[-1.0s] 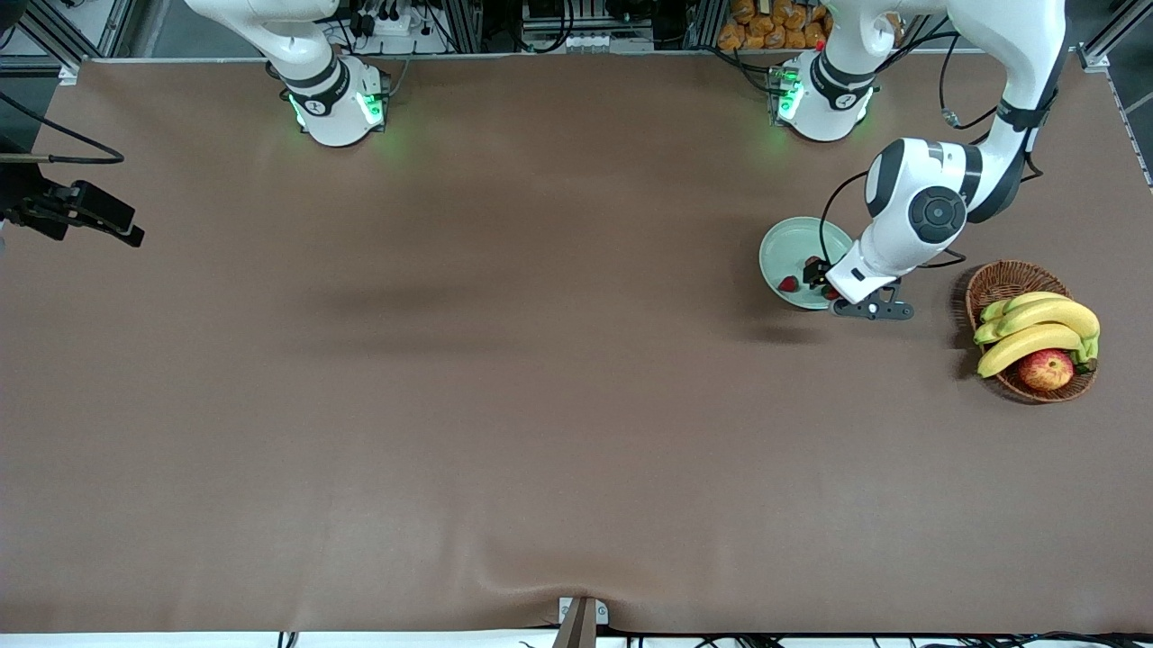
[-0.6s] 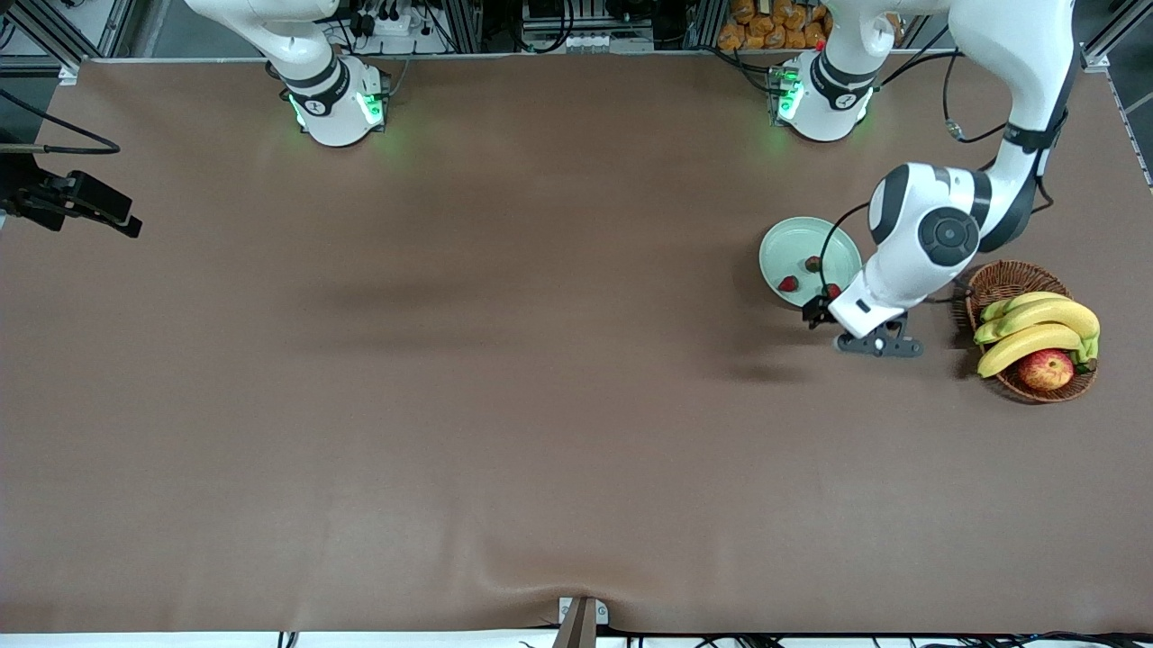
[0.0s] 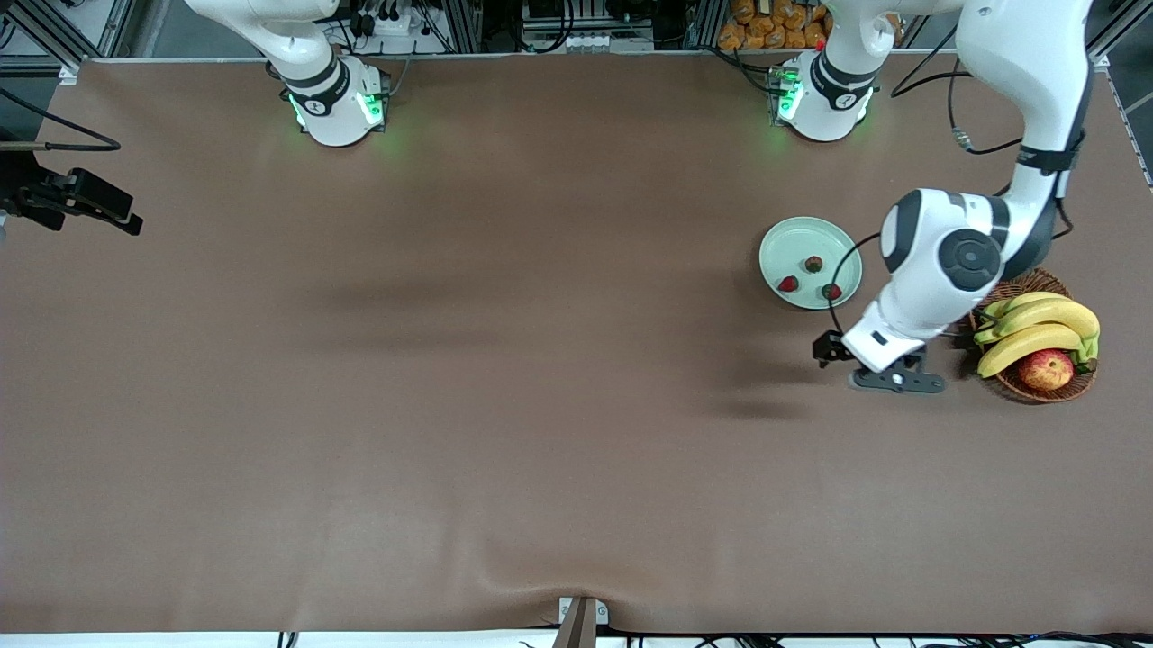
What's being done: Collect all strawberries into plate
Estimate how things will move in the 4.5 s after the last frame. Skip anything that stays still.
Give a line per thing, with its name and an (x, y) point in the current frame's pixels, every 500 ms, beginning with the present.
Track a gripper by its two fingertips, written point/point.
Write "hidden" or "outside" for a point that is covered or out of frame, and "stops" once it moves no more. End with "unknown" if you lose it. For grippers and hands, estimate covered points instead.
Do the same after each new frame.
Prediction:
robot's left gripper: (824, 364)/(876, 368) (859, 388)/(915, 391) (915, 375)/(981, 378) (932, 330)/(1006, 334) (968, 234)/(1051, 237) (946, 260)/(1024, 263) (953, 262)/(1031, 265) (968, 265)/(1046, 266) (985, 269)/(1060, 264) (985, 269)/(1059, 264)

